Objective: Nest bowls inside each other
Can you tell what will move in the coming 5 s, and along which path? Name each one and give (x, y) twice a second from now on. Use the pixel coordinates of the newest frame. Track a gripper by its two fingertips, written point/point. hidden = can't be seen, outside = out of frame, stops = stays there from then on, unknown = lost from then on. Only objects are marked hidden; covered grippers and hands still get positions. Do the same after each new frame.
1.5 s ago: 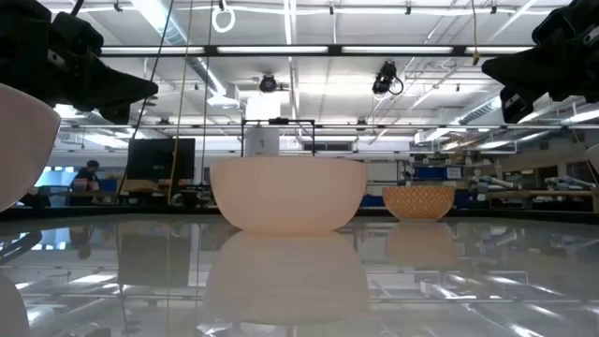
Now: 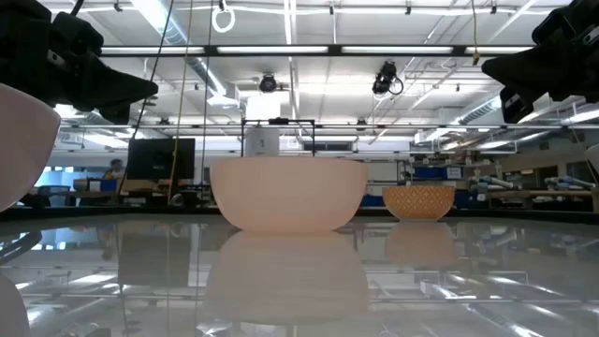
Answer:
pale pink bowl: (288, 194) (288, 194) (288, 194) (288, 194) (288, 194) (288, 194) (288, 194) (289, 193) (288, 185) (268, 154) (219, 117)
robot's left gripper: (156, 89)/(154, 88) (156, 89)/(154, 88) (157, 77)/(155, 76) (157, 50)/(156, 49) (158, 72)/(157, 70) (158, 83)/(157, 81) (163, 120)/(162, 119) (168, 133)/(165, 126) (168, 134)/(165, 125) (180, 108)/(177, 94) (192, 77)/(192, 62)
robot's right gripper: (482, 70)/(481, 72) (482, 70)/(481, 72) (464, 74)/(464, 75) (424, 91)/(424, 93) (315, 117)/(321, 123) (282, 150)/(289, 154) (299, 161)/(306, 164) (310, 170)/(318, 172) (332, 196)/(339, 197) (289, 148)/(290, 148) (266, 91)/(267, 91)

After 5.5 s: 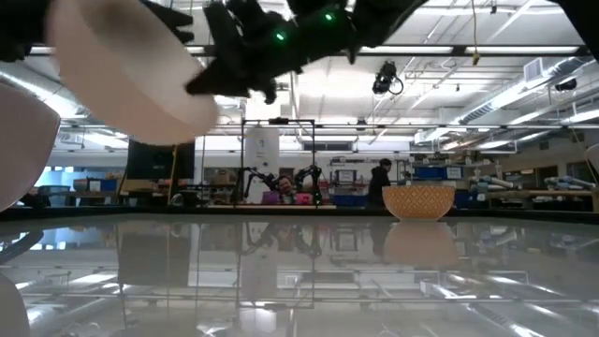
pale pink bowl: (129, 71) (54, 67) (21, 85) (24, 121) (28, 137) stops
off-white bowl: (594, 161) (594, 161) (594, 161) (594, 161) (594, 161) (594, 161) (594, 161) (591, 166) (585, 174) (507, 156) (382, 121)
robot's left gripper: (195, 36)/(194, 21) (182, 39)/(186, 29) (181, 51)/(186, 41) (181, 59)/(185, 49) (181, 60)/(185, 51) (180, 67)/(184, 59) (194, 59)/(193, 46) (218, 69)/(217, 56) (244, 78)/(245, 65) (289, 35)/(280, 31) (336, 32)/(320, 52)
robot's right gripper: (189, 90)/(189, 90) (80, 67)/(81, 67) (19, 56)/(21, 57) (16, 55)/(43, 74) (73, 102)/(94, 116) (234, 146)/(246, 148) (468, 133)/(463, 141) outside outside (421, 125)/(421, 126) (394, 138)/(394, 138)

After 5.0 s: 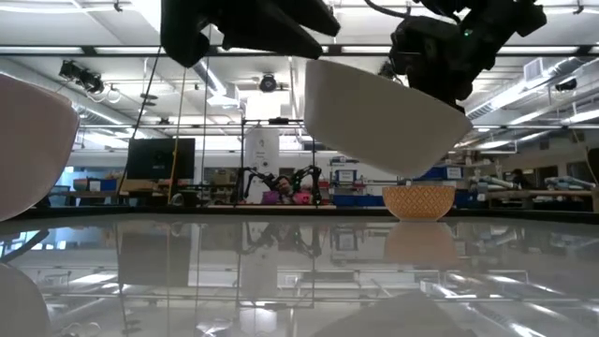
off-white bowl: (382, 121) (272, 94) (162, 66) (51, 39) (19, 84) (21, 101) stops
orange patterned bowl: (418, 202) (418, 202) (418, 202) (418, 202) (418, 202) (418, 202) (417, 200) (408, 198) (402, 198) (399, 200) (396, 202)
robot's left gripper: (336, 32)/(320, 52) (350, 100)/(333, 115) (245, 91)/(245, 91) outside outside outside outside outside (223, 12)/(217, 2) (257, 31)/(255, 26) (292, 61)/(288, 56)
robot's right gripper: (394, 138)/(394, 138) (401, 142)/(401, 142) (363, 68)/(366, 79) (371, 87)/(377, 94) (358, 111)/(366, 116) (374, 133)/(381, 136) (404, 190)/(408, 190) (410, 204)/(411, 204) (405, 185)/(408, 181) (415, 206)/(415, 206) (403, 190)/(405, 183)

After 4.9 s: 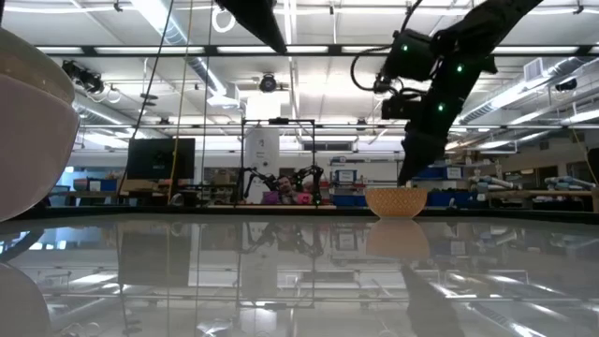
off-white bowl: (21, 101) (21, 101) (21, 101) (21, 101) (21, 101) (21, 101) (21, 107) (21, 115) stops
orange patterned bowl: (396, 202) (397, 201) (389, 186) (372, 173) (315, 155) (118, 63) hidden hidden hidden hidden hidden
robot's left gripper: (284, 53)/(280, 47) (307, 92)/(304, 90) (329, 113)/(323, 112) (352, 157)/(341, 161) (317, 163)/(316, 164) (106, 27)/(106, 26) outside outside outside outside (232, 59)/(233, 53)
robot's right gripper: (401, 182)/(403, 175) (396, 203)/(397, 201) (391, 177)/(390, 177) (404, 166)/(402, 166) (385, 144)/(372, 144) (378, 105)/(378, 106) (367, 99)/(370, 103) (373, 103)/(375, 108) (374, 105)/(378, 110) (378, 51)/(379, 61) (411, 49)/(409, 57)

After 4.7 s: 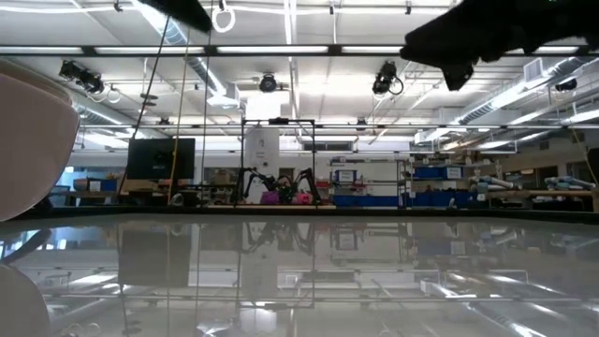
robot's left gripper: (213, 27)/(212, 22) (210, 53)/(210, 45) (168, 68)/(166, 60) (153, 73)/(149, 63) (145, 86)/(144, 85) (140, 73)/(140, 73) (151, 72)/(151, 72) (153, 76)/(153, 76) (147, 75)/(147, 74) stops
robot's right gripper: (402, 45)/(398, 57) (415, 40)/(414, 47) (432, 36)/(431, 37) (464, 44)/(464, 44) (468, 58)/(468, 58) (471, 57)/(470, 57) (472, 73)/(472, 73) (487, 64)/(487, 65) stops

